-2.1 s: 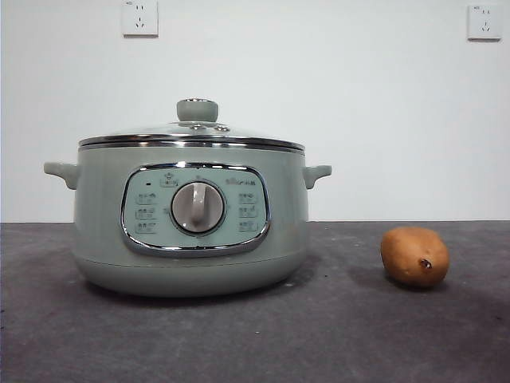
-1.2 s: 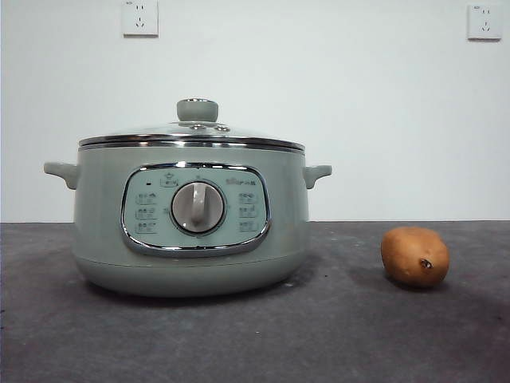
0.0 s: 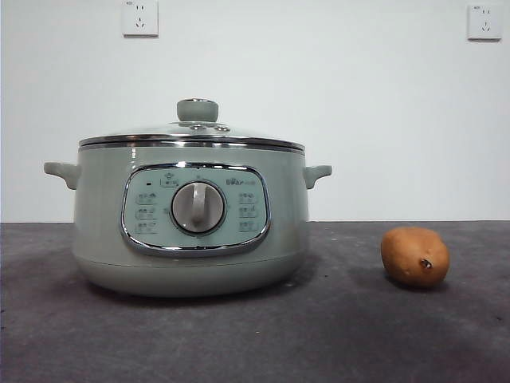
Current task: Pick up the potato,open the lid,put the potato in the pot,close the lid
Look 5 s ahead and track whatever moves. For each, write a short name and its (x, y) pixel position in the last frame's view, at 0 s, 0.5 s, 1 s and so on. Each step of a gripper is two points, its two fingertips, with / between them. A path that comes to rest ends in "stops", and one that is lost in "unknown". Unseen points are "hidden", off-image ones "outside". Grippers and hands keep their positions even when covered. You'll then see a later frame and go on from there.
brown potato: (414, 256) (414, 256) (414, 256) (416, 256) (434, 231) (480, 127) (507, 56) (503, 54) (431, 47) (255, 95) hidden
glass pot lid with green knob: (192, 130) (192, 130) (192, 130) (192, 130) (192, 130) (192, 130) (192, 130) (192, 130) (132, 84) (39, 80) (6, 84)
left gripper: outside (34, 33)/(39, 29) (56, 36)/(61, 32) (53, 45)/(59, 41) (72, 66)/(88, 57) (157, 99)/(214, 70) (179, 127)/(240, 117) (183, 122)/(225, 121) (126, 65)/(166, 69) (26, 57)/(71, 66) (1, 60)/(26, 66)
right gripper: outside (504, 12)/(508, 22) (428, 110)/(501, 130) (378, 225)/(462, 239) (400, 242)/(464, 249) (447, 143)/(508, 151) (498, 60)/(508, 70) (485, 58)/(508, 65) (393, 59)/(460, 57) (223, 103)/(274, 115) (154, 192)/(206, 206)

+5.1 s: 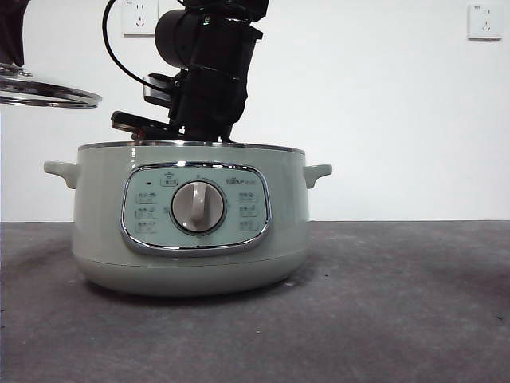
glass pot lid with green knob: (3, 84) (14, 82) (115, 98) (185, 120) (193, 130) stops
left gripper: (0, 61)/(22, 66) (2, 58)/(45, 63) (106, 78)/(149, 78) (176, 104)/(216, 105) (185, 120)/(223, 122) (183, 123)/(232, 121) (105, 27)/(162, 5) (65, 6)/(113, 0) outside outside outside
right gripper: (147, 203)/(201, 217) (171, 80)/(250, 100) outside outside outside outside outside outside outside outside outside

